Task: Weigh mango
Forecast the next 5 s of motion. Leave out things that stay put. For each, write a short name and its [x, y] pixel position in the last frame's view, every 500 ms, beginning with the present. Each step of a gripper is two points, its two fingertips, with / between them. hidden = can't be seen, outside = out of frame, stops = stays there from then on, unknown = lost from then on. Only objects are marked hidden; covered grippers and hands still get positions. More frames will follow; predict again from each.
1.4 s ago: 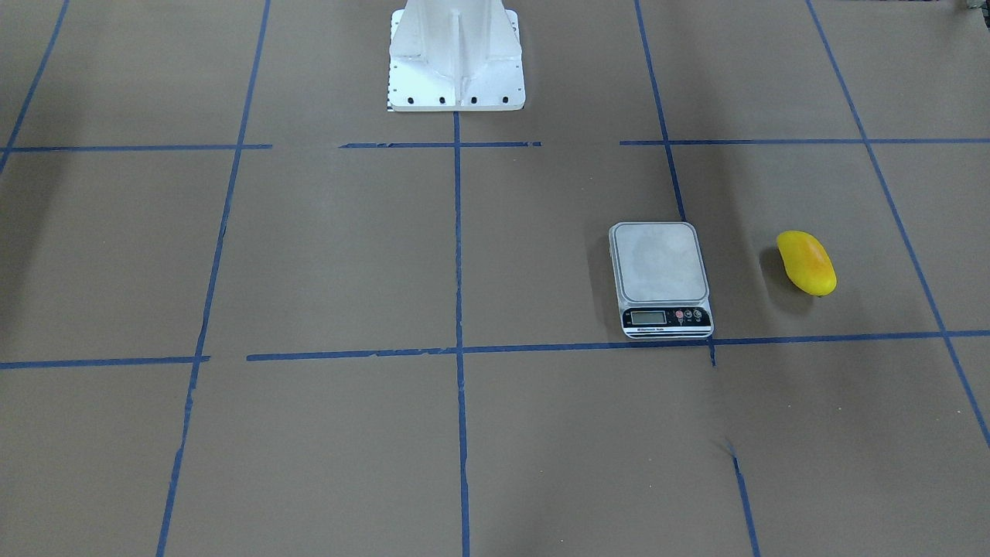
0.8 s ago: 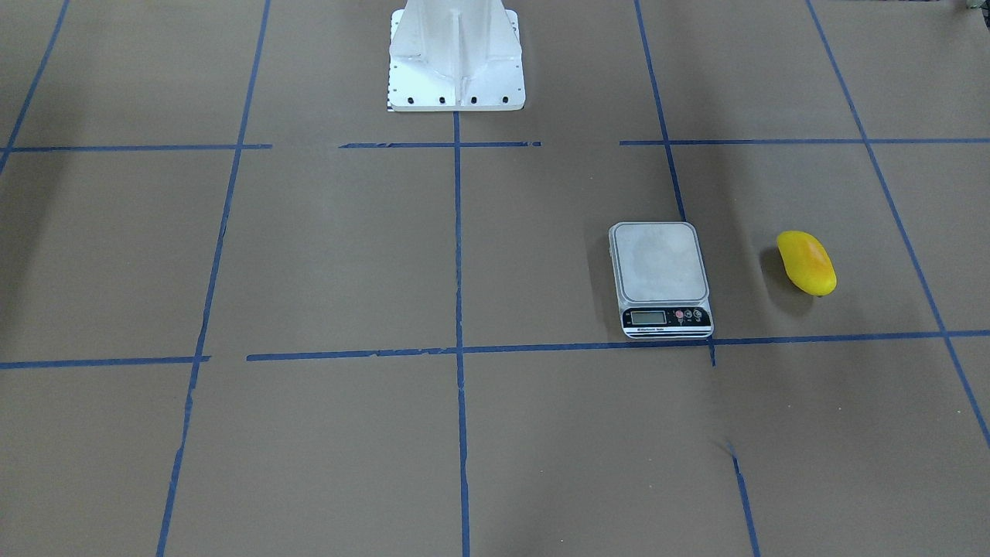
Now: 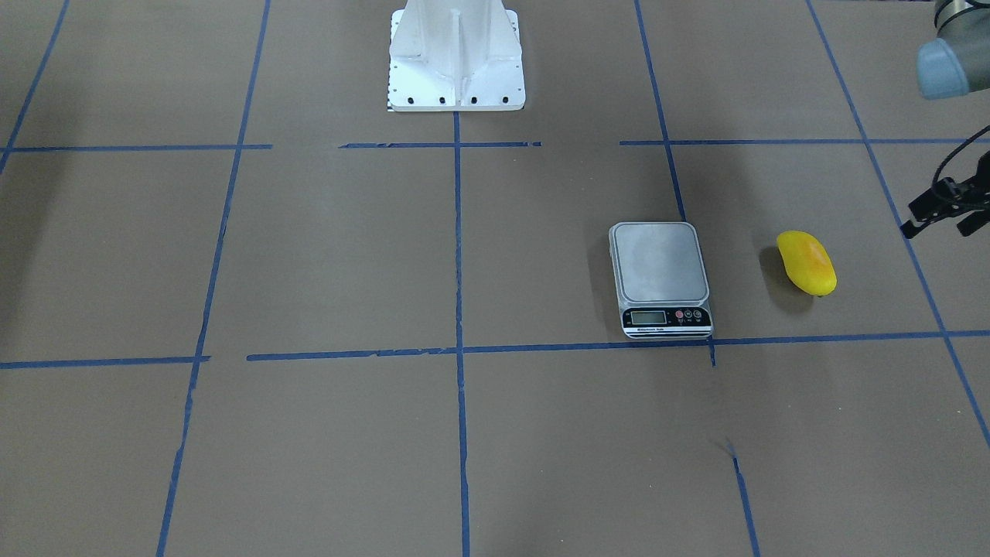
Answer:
yellow mango: [806, 263] [806, 263] [806, 263] [801, 263] [799, 249] [791, 233] [714, 250] [699, 255] [683, 261] stops
robot's left gripper: [966, 230]/[912, 232] [875, 249]/[826, 252] [843, 253]/[796, 255] [817, 262]/[783, 264] [813, 247]/[782, 247] [805, 232]/[770, 234] [723, 251]/[689, 255] [691, 263]/[659, 265] [712, 260]/[661, 263] [871, 269]/[807, 272] outside

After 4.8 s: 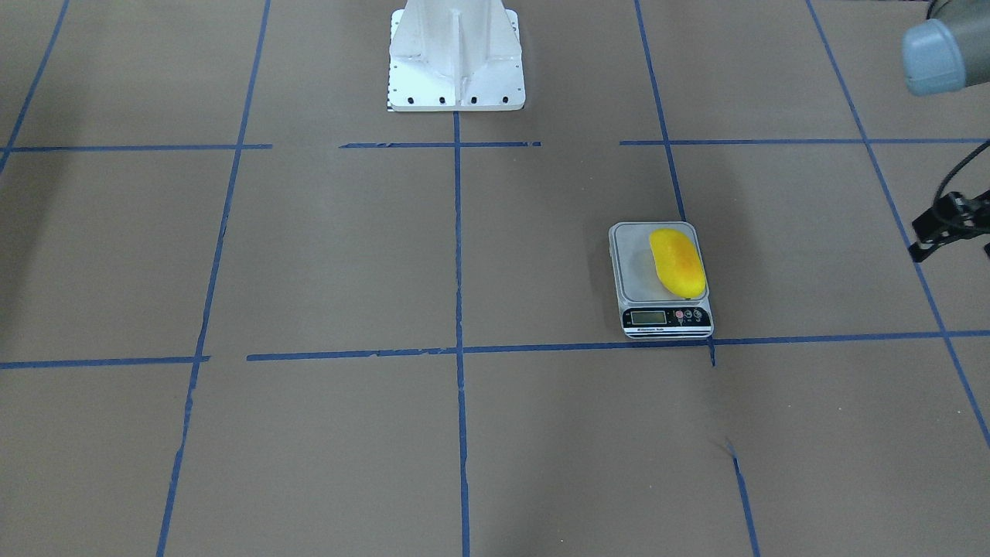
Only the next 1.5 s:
robot's left gripper: outside/[920, 255] outside outside outside

